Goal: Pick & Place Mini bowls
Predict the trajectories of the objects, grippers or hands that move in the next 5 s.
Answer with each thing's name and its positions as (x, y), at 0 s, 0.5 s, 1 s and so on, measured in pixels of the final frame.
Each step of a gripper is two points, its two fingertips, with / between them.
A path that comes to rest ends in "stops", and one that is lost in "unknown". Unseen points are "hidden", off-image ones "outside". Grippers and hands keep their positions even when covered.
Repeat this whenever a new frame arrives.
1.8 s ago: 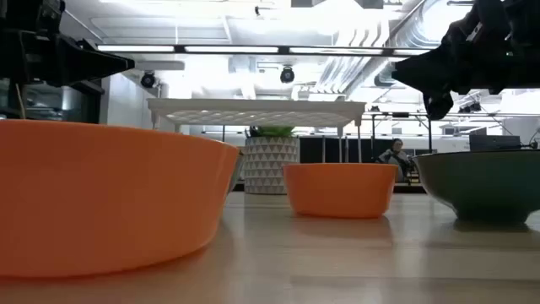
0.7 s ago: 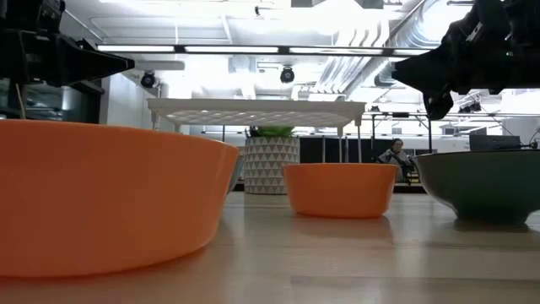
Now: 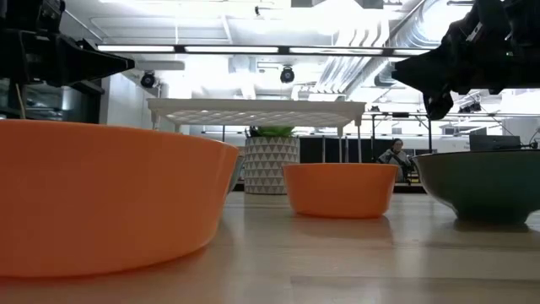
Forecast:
small orange bowl: hidden hidden hidden hidden hidden hidden hidden hidden hidden (46, 133) (93, 82)
robot's left gripper: (134, 56)/(126, 57) (134, 55)/(126, 56) (134, 50)/(125, 44) (132, 25)/(125, 17) (117, 63)/(104, 55) (72, 124)/(53, 120) (57, 156)/(40, 157) (54, 168)/(41, 171) (45, 178)/(44, 178) (56, 137)/(56, 137) (100, 42)/(100, 42)

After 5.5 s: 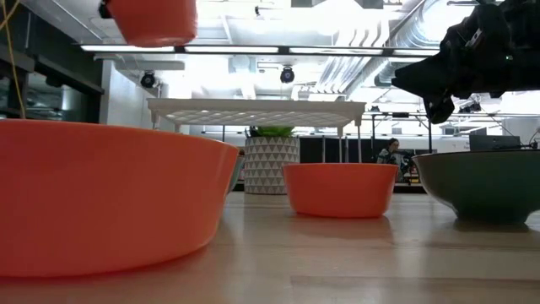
small orange bowl: (152, 19) (176, 25) (196, 44) (196, 64) (192, 82) (197, 85) (200, 83) (198, 86) (196, 89) stops
robot's left gripper: (153, 29)/(153, 29) (179, 39)/(179, 39) (197, 50)/(197, 50) (202, 67)/(202, 67) (192, 84)/(192, 84) (201, 89)/(201, 89) (203, 88)/(203, 88) (203, 90)/(203, 86) (209, 59)/(208, 56) (225, 9)/(219, 4) outside

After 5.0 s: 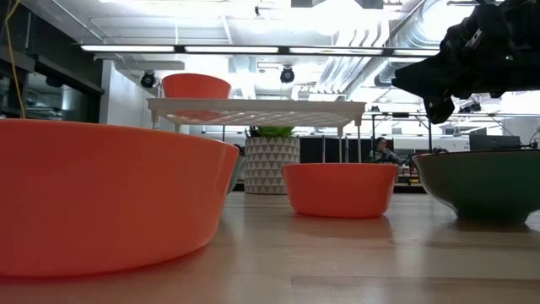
robot's right gripper: (393, 74)/(391, 80) (393, 75)/(391, 81) (393, 75)/(391, 81) (389, 81)/(388, 87) (390, 68)/(389, 76) outside outside outside outside outside outside

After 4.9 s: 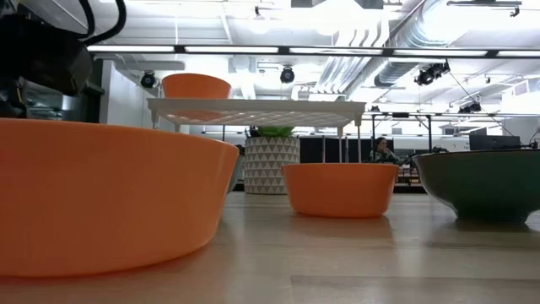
green ceramic bowl: hidden (23, 108) (74, 42) (122, 21) (127, 13) (117, 11) (105, 8) (140, 34) (157, 46) (187, 50) (215, 55)
robot's left gripper: outside (5, 120)/(4, 120) (104, 71)/(104, 70) (157, 45)/(157, 44) (153, 40)/(153, 39) (142, 31)/(141, 30) (142, 33)/(141, 32) (164, 52)/(164, 51) (175, 61)/(175, 60) (201, 58)/(201, 57) (213, 62)/(213, 62)
robot's right gripper: outside outside outside outside outside outside outside outside (244, 10)/(220, 1) outside outside

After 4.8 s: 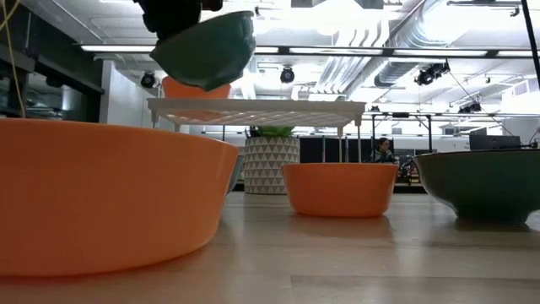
green ceramic bowl: (206, 52) (229, 60) (223, 62) (221, 66) (214, 69) (210, 61) (203, 37) (191, 19) (196, 10) (233, 7) (276, 18)
robot's left gripper: (210, 59)/(210, 59) (226, 56)/(226, 56) (225, 56)/(225, 56) (226, 52)/(226, 52) (227, 47)/(227, 45) (226, 44)/(226, 44) (233, 32)/(233, 31) (227, 9)/(227, 9) (223, 13)/(223, 12) (234, 12)/(234, 11) (281, 28)/(281, 28)
robot's right gripper: outside (255, 6)/(272, 21) (248, 39)/(264, 52) (261, 49)/(265, 52) (262, 48)/(263, 48) (258, 41)/(259, 41) (246, 19)/(257, 32) outside/(237, 15) outside/(231, 4) outside/(251, 0) outside

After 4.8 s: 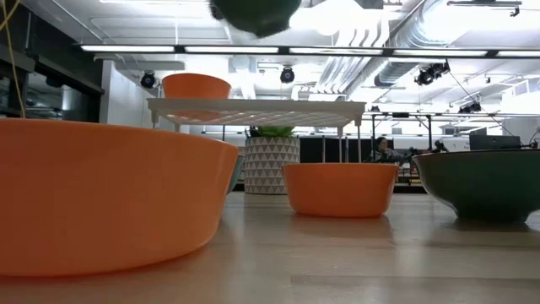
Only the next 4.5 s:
green ceramic bowl: (256, 6) (306, 37) (313, 62) (305, 68) (300, 74) (296, 77) (298, 78) (301, 80) (304, 85) (307, 89)
robot's left gripper: (272, 4)/(272, 3) (298, 35)/(298, 34) (302, 60)/(302, 60) (293, 68)/(294, 67) (287, 76)/(287, 76) (284, 77)/(284, 76) (285, 76)/(285, 76) (286, 81)/(286, 81) (297, 90)/(298, 89) (298, 88)/(300, 87)

